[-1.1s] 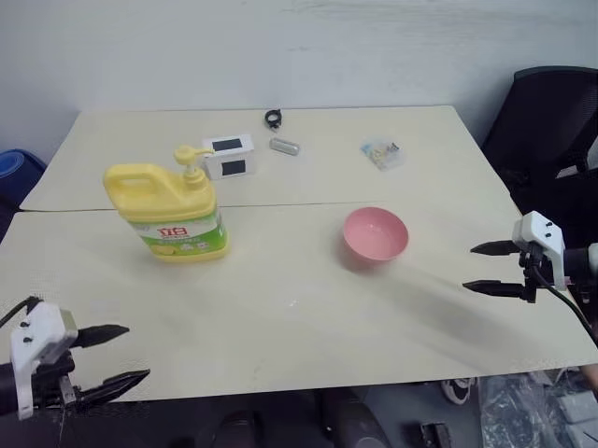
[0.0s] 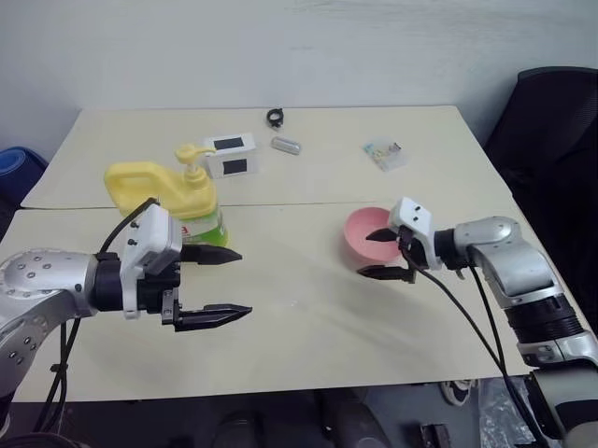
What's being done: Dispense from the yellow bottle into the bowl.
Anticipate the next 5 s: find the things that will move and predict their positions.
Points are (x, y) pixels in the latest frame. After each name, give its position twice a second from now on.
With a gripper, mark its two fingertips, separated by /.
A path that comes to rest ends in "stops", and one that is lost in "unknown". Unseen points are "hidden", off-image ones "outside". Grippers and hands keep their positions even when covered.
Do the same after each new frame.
pink bowl: (376, 236) (376, 236) (377, 237) (307, 177) (244, 162) (219, 164) (214, 162) (213, 160) (210, 157) (204, 149) (204, 151)
yellow bottle pump head: (191, 155) (191, 155) (191, 155) (183, 154) (172, 153) (165, 155) (165, 156) (165, 156) (165, 156) (162, 157) (162, 161)
left gripper: (243, 257)/(252, 309) (248, 245)/(256, 297) (242, 237)/(251, 288) (181, 150)/(194, 181) (160, 130)/(163, 135) (152, 133)/(154, 137) (154, 138)/(156, 142) (162, 139)/(165, 142) (169, 138)/(171, 142) (168, 140)/(170, 144) (168, 144)/(171, 148)
right gripper: (364, 238)/(356, 272) (360, 252)/(353, 271) (363, 251)/(357, 257) (305, 198)/(301, 207) (253, 186)/(251, 196) (236, 188)/(238, 199) (232, 186)/(235, 197) (231, 184)/(235, 195) (229, 181)/(232, 193) (223, 175)/(227, 187) (223, 176)/(227, 188)

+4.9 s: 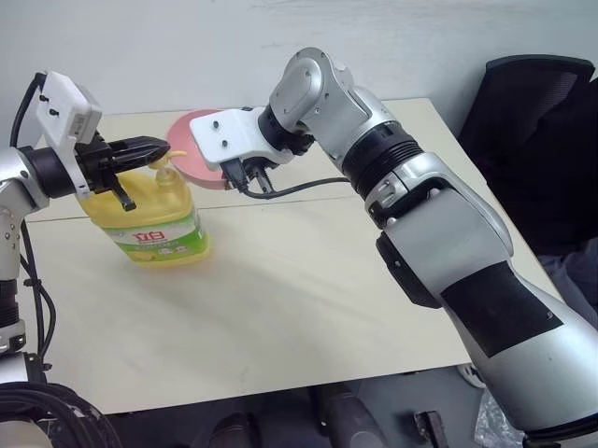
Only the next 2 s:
pink bowl: (204, 150) (206, 155) (209, 158) (282, 194) (330, 227)
left gripper: (168, 143)/(171, 147) (167, 148)/(170, 153) (173, 152)/(176, 156) (177, 200)/(181, 252) (178, 252)/(190, 309)
right gripper: (223, 175)/(227, 188) (221, 180)/(226, 191) (225, 182)/(229, 193) (298, 214)/(296, 224) (336, 248)/(335, 255)

